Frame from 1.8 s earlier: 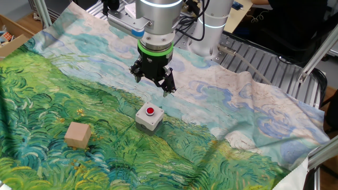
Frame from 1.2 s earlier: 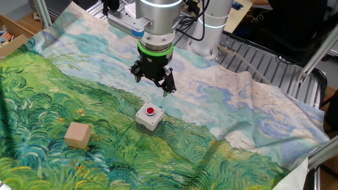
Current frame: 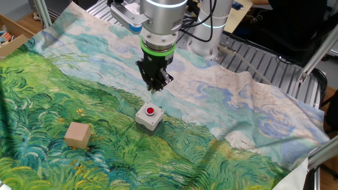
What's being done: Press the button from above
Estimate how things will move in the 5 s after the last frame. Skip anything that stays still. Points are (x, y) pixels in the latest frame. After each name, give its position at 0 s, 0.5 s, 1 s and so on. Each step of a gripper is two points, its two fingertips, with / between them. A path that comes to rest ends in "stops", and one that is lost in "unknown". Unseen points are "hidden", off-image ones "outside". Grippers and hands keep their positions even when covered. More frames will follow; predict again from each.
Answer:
gripper: (154, 92)/(150, 89) (152, 90)/(152, 90) (153, 90)/(153, 90) (157, 90)/(157, 90) (157, 92)/(157, 92) (157, 95)/(157, 95) (155, 96)/(155, 96) (153, 98)/(153, 98) (153, 100)/(153, 100) stops

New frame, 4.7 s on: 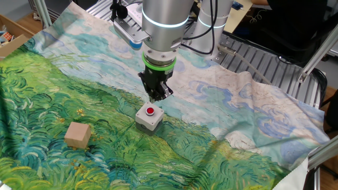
gripper: (154, 101)/(154, 101) (153, 102)/(153, 102) (153, 105)/(153, 105) (153, 107)/(153, 107) (152, 108)/(152, 108) (152, 108)/(152, 108) (151, 110)/(151, 110) stops

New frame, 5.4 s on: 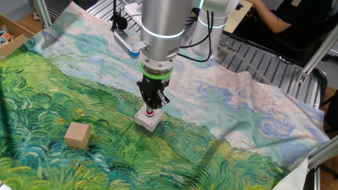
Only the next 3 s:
gripper: (151, 110)/(151, 110) (151, 108)/(151, 108) (152, 105)/(152, 105) (153, 101)/(153, 101) (156, 99)/(152, 95) (154, 97)/(154, 97) (154, 97)/(154, 97)

